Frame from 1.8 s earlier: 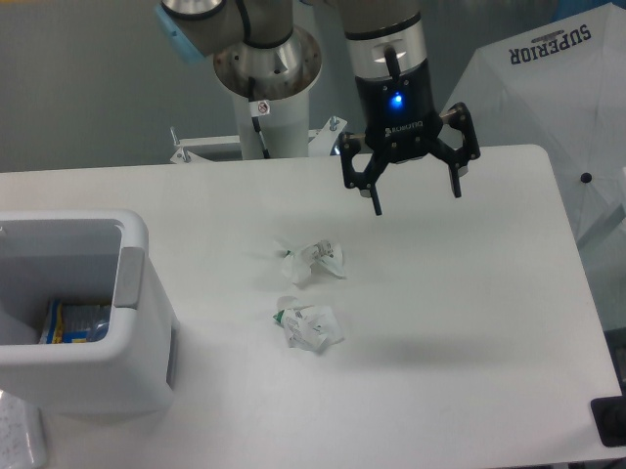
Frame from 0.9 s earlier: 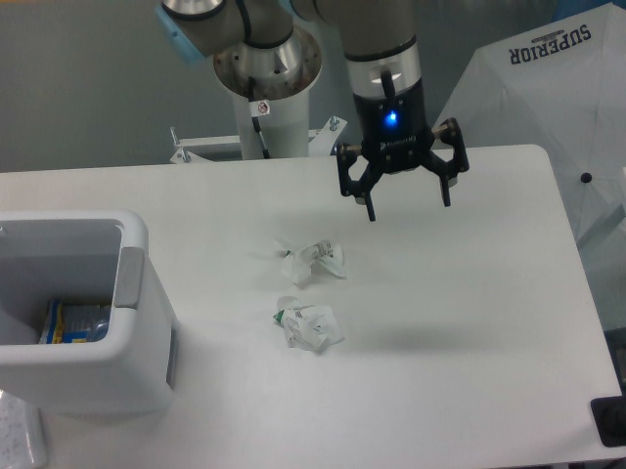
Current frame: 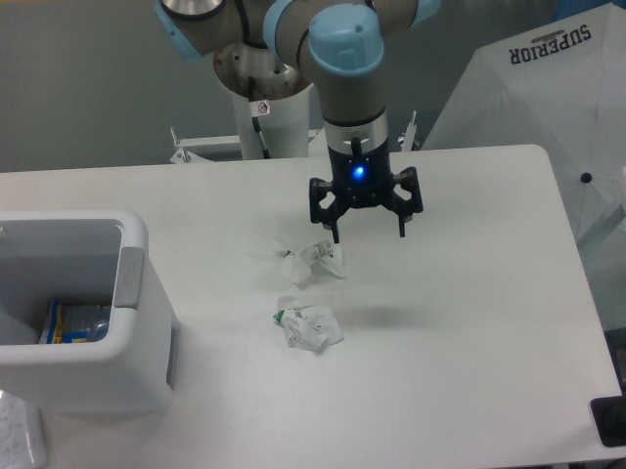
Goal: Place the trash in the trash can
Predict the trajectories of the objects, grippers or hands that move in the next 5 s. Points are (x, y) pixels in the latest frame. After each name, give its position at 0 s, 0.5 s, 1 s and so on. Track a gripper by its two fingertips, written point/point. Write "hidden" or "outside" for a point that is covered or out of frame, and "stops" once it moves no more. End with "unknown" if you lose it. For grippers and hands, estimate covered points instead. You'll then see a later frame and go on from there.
crumpled white wrapper: (312, 261) (312, 261) (312, 261) (312, 261) (312, 261) (317, 268) (324, 277) (295, 278) (243, 268) (176, 265) (111, 298)
gripper: (402, 233)/(342, 239) (373, 235)/(316, 231) (331, 245)/(283, 231) (324, 254)/(278, 238) (321, 259)/(280, 243) (304, 257)/(299, 255) (306, 259)/(305, 259) (304, 246)/(303, 245) (239, 231)/(237, 230) (161, 203)/(158, 202) (33, 211)/(25, 206)

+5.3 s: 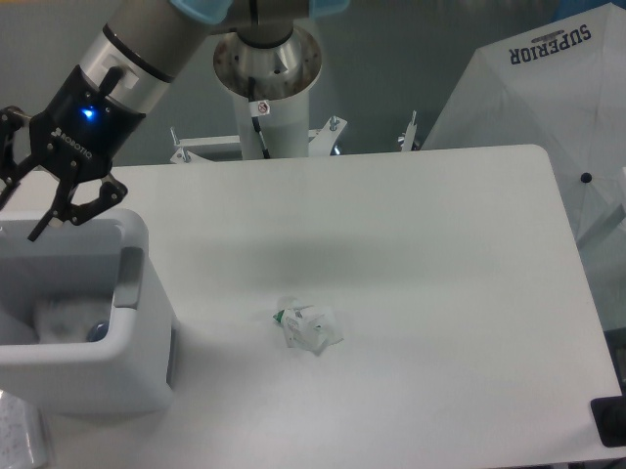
crumpled white wrapper with green tip: (309, 325) (309, 325) (309, 325) (309, 325) (309, 325) (309, 325) (313, 325) (322, 325) (331, 323) (296, 288) (121, 230)
gripper: (33, 237)/outside (113, 252)/(34, 214) (301, 259)/(229, 248) (360, 270)/(297, 266) (333, 284)/(283, 267) (320, 309)/(275, 289) (308, 312)/(270, 294) (290, 307)/(290, 307) (293, 311)/(293, 311) (284, 290)/(284, 290) (77, 186)/(77, 186)

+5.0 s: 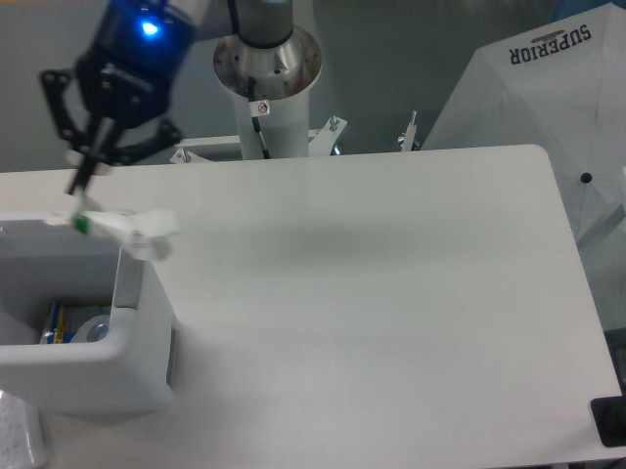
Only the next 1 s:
crumpled white wrapper with green tip: (121, 230) (54, 259) (36, 330)
gripper: (77, 186)/(77, 186) outside (49, 243)/outside

